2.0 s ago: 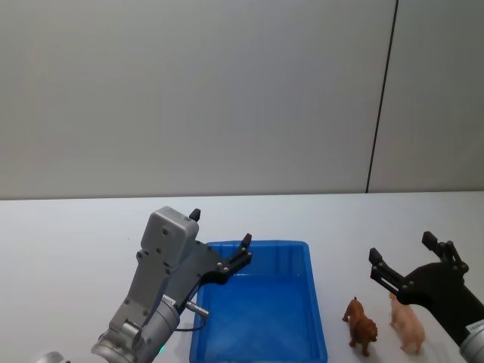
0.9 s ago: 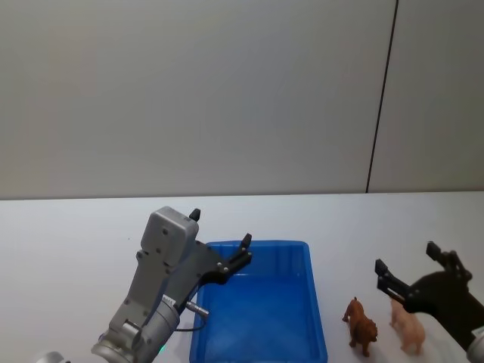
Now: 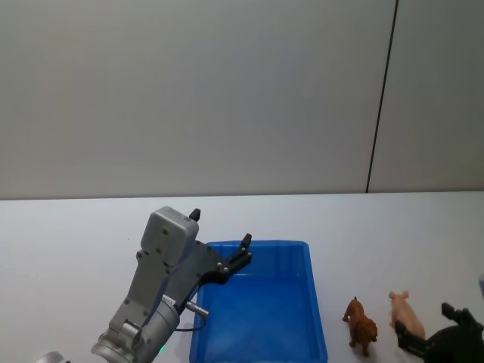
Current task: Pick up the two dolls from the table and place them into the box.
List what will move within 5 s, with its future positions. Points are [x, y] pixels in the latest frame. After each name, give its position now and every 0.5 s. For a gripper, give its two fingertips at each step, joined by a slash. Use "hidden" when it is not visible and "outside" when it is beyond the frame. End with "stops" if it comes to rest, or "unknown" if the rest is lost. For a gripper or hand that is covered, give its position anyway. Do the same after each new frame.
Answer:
pink toy pig: [407, 322] [407, 322] [405, 316] [389, 277] [350, 259] [290, 266] [242, 290] stops
robot's right gripper: [397, 325]/[441, 307] [390, 343]/[426, 329] [397, 332]/[414, 326] [391, 298]/[407, 290] [350, 264]/[365, 254] [292, 274]/[311, 260] [278, 283]/[312, 255] [308, 285]/[347, 258] [333, 311]/[372, 286] [347, 340]/[381, 320] [353, 339]/[371, 328]

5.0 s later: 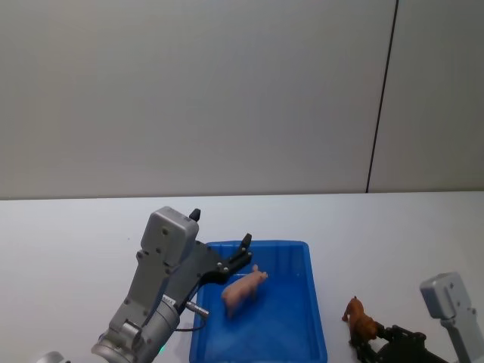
brown toy lion: [361, 323] [356, 294] [330, 269] [283, 303] [237, 337] stops
robot's left gripper: [196, 213]/[245, 237] [196, 213]/[245, 237] [197, 213]/[245, 237] [197, 213]/[245, 237] [197, 213]/[245, 237] [196, 213]/[245, 238] [166, 233]/[215, 254] [119, 280]/[170, 294] [97, 315]/[148, 327] [88, 332]/[139, 342] [94, 340]/[134, 349]
robot's right gripper: [353, 339]/[371, 328] [354, 315]/[371, 304] [327, 278]/[344, 266] [286, 283]/[310, 264] [285, 289]/[322, 259] [316, 293]/[353, 263] [328, 296]/[365, 266] [331, 297]/[369, 267] stops

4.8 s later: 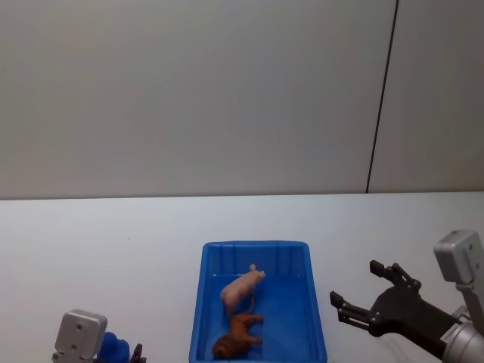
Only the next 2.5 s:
small blue toy: [113, 349] [115, 347] [145, 318] [200, 318] [256, 318] [289, 318]
robot's left gripper: [88, 338]/[136, 348] [102, 339]/[130, 345] [136, 309]/[158, 316] [204, 265]/[221, 273] [241, 241]/[279, 263] [249, 231]/[295, 259]

